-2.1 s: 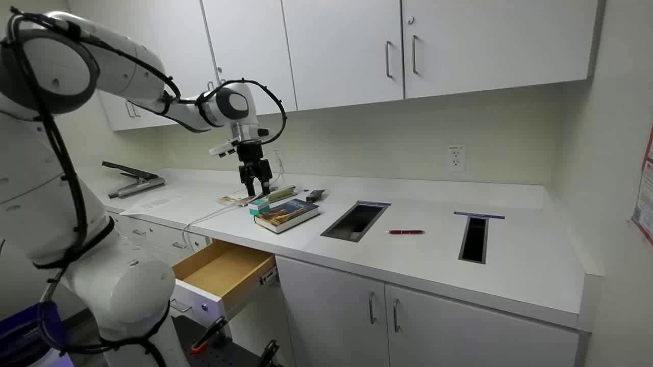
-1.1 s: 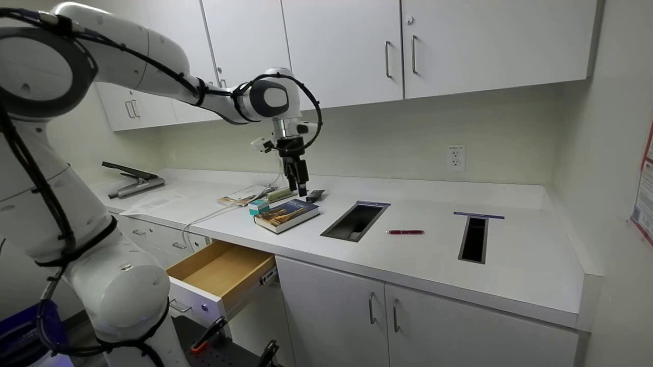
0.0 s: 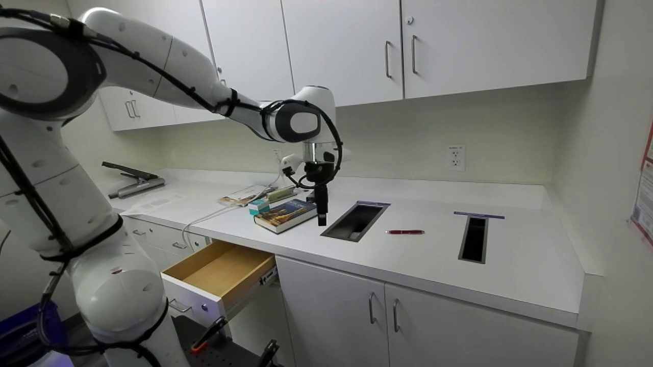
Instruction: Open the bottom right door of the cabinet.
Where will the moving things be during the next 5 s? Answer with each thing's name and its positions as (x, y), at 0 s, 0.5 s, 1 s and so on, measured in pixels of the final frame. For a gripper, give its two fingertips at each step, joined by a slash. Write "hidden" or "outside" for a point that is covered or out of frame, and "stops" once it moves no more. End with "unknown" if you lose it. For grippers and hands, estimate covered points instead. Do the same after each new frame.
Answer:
gripper: (323, 225)/(321, 213) (338, 272)/(346, 250) (337, 284)/(347, 260) (355, 279)/(374, 255) (373, 306)/(401, 287) (371, 310)/(399, 292) (373, 310)/(405, 298) (361, 319)/(393, 313) (363, 319)/(394, 314) (366, 308)/(397, 310) (369, 306)/(400, 309)

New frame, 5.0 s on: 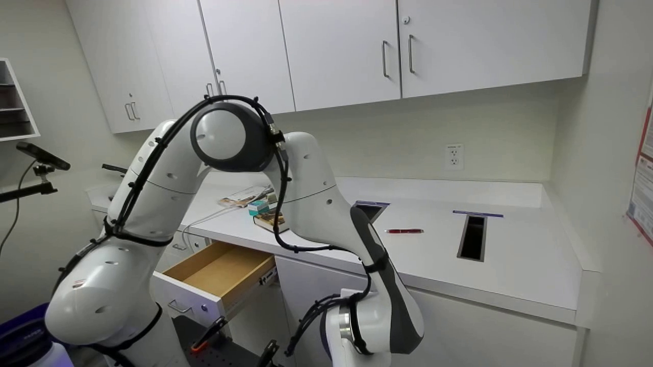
white cabinet door with metal handle: (473, 336) (473, 336) (473, 336) (473, 336) (473, 336) (474, 337) (474, 338) (482, 346) (488, 352) stops
gripper: (369, 306)/(400, 309) (370, 305)/(401, 308) (379, 296)/(409, 299) (381, 303)/(411, 307) (391, 307)/(407, 310) (394, 309)/(397, 310) (393, 317)/(396, 318) (392, 344)/(395, 345) outside outside (388, 366)/(432, 348)

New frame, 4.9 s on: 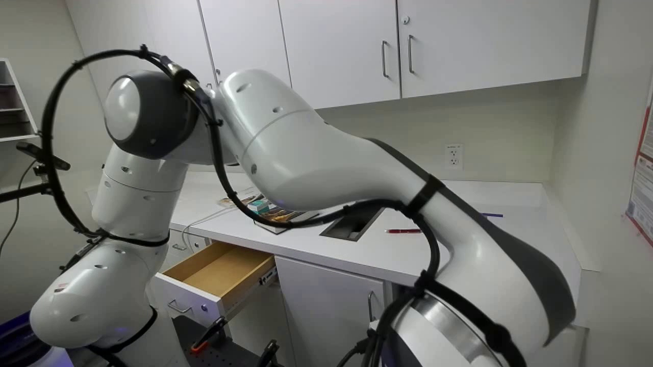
gripper: outside/(433, 356) (375, 335)/(417, 313) (366, 321)/(399, 293) (359, 281)/(376, 254) (348, 289)/(358, 262) (354, 290)/(355, 267) (363, 298)/(354, 277) (385, 294)/(368, 281) (401, 295)/(394, 293) (399, 316)/(399, 316) (400, 322)/(400, 322)

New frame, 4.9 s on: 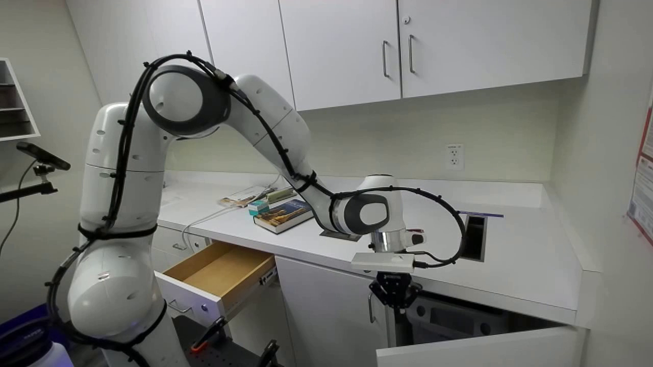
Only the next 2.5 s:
white cabinet door with metal handle: (490, 353) (490, 353) (498, 354) (541, 352) (562, 350) (569, 348)
gripper: (401, 321)/(400, 321) (398, 338)/(397, 338) (401, 357)/(401, 356) outside outside (408, 354)/(407, 353)

